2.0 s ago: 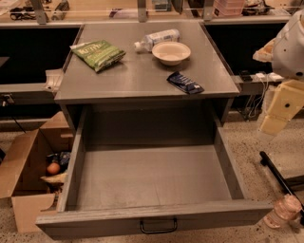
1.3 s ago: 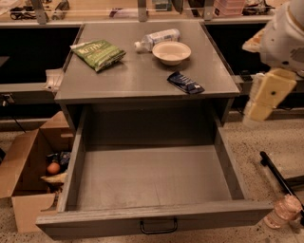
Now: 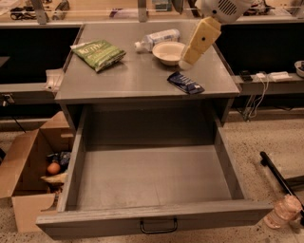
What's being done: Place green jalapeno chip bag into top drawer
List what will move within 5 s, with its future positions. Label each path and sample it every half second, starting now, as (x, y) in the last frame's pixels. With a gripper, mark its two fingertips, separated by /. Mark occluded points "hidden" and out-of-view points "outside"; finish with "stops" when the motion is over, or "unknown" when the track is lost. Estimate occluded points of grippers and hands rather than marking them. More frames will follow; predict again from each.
robot gripper with yellow fingers: (183, 68)/(184, 56) (170, 66)/(171, 54) (160, 65)/(161, 54) (143, 63)/(144, 52) (124, 58)/(126, 48) (119, 60)/(121, 50) (113, 61)/(114, 50) (104, 60)/(106, 50) (98, 61)/(100, 50) (93, 61)/(95, 51) (92, 64)/(94, 52)

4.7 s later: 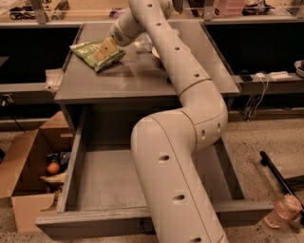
green jalapeno chip bag: (98, 55) (98, 55) (98, 55) (97, 49) (99, 43) (100, 41) (100, 42) (100, 49) (102, 68) (104, 81) (108, 82)
robot gripper with yellow fingers: (93, 62)/(95, 51) (92, 65)/(93, 52) (88, 67)/(90, 54) (91, 59)/(93, 52) (95, 52)/(97, 47) (98, 49)/(99, 44) (98, 51)/(99, 46) (101, 59)/(102, 54) (107, 79)/(109, 73) (113, 93)/(114, 87) (117, 95)/(119, 88)

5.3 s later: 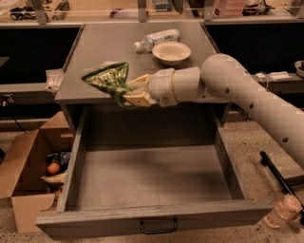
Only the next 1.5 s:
green jalapeno chip bag: (111, 83) (111, 116) (120, 145) (127, 151)
robot gripper with yellow fingers: (121, 96)/(122, 90) (123, 128)/(123, 121) (131, 155)/(130, 148) (137, 160)/(137, 153)

